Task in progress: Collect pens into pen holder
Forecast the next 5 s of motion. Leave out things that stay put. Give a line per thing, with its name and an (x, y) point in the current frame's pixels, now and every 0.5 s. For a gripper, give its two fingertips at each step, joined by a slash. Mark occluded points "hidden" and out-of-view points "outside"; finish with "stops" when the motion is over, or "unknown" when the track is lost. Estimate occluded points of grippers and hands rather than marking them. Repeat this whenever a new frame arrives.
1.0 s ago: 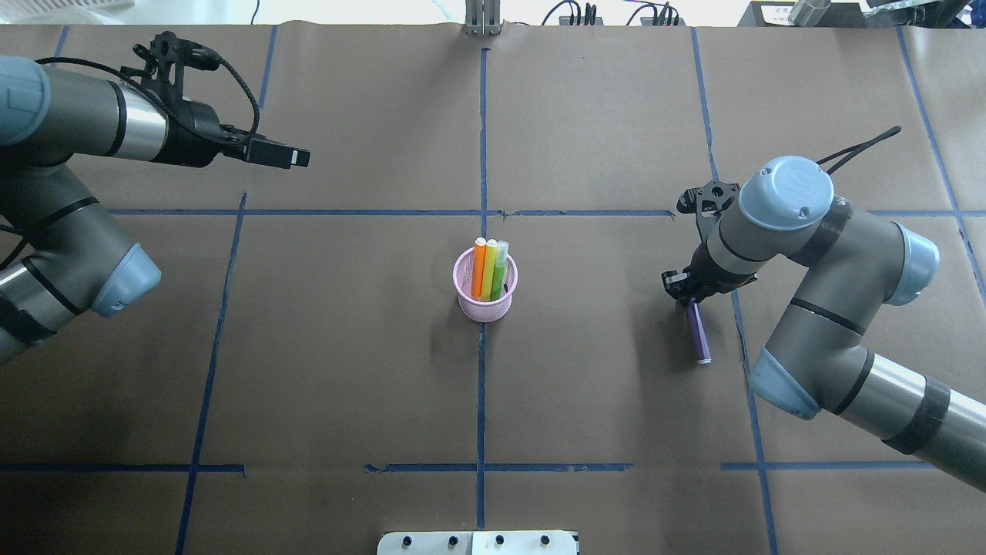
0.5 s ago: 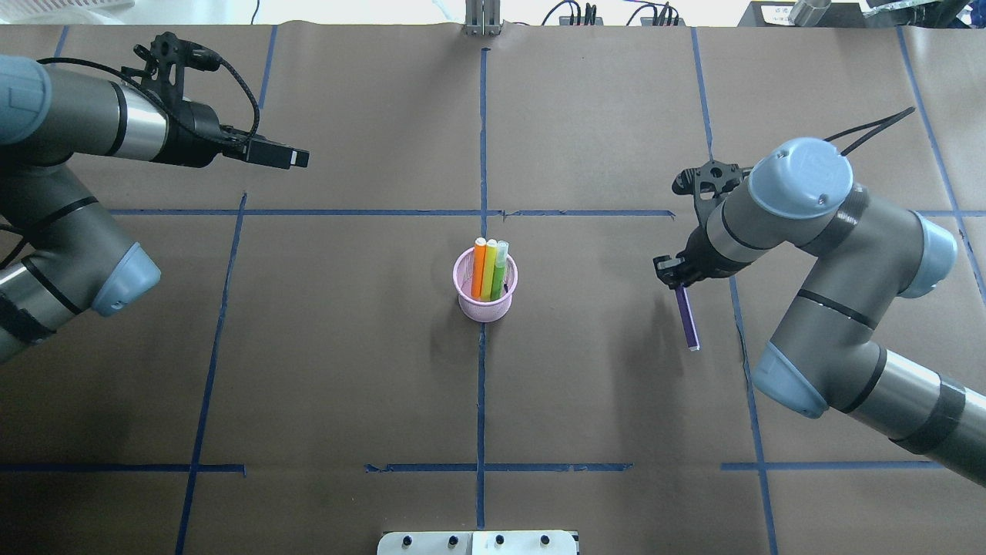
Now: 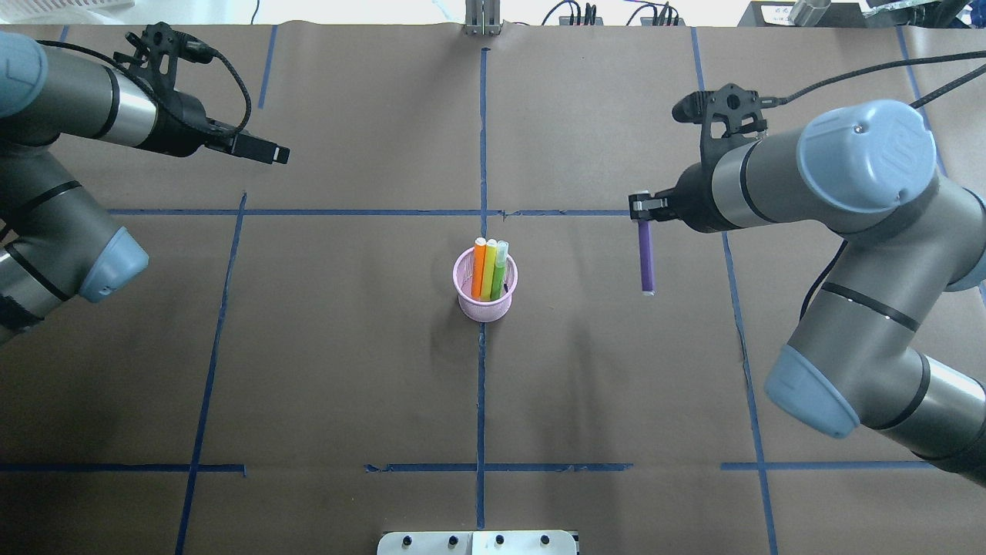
purple pen: (646, 250) (568, 203) (529, 224) (501, 228) (474, 231) hidden hidden hidden hidden (468, 274) (468, 274)
robot's left gripper: (244, 141)/(287, 156) (217, 132)/(261, 150) (195, 138)/(240, 155) (178, 154)/(223, 171) (177, 157)/(221, 174) (178, 159)/(222, 175) (178, 160)/(223, 177) (179, 159)/(223, 176) (145, 146)/(190, 162) (31, 112)/(83, 131) outside
robot's right gripper: (635, 216)/(646, 216) (563, 173)/(575, 172) (520, 195)/(533, 193) (482, 202)/(495, 199) (465, 204)/(477, 201) (473, 228)/(484, 225) (458, 244)/(483, 236) (437, 246)/(502, 220) (548, 203)/(614, 179) (707, 160)/(774, 139) (882, 161)/(944, 141)

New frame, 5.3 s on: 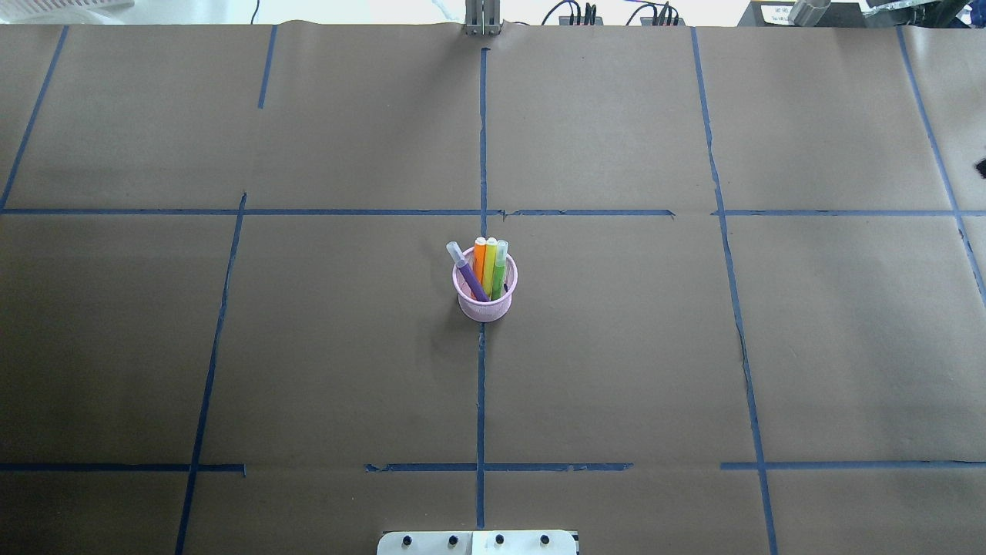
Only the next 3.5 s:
robot's right gripper: (980, 177)/outside outside outside outside outside outside outside outside

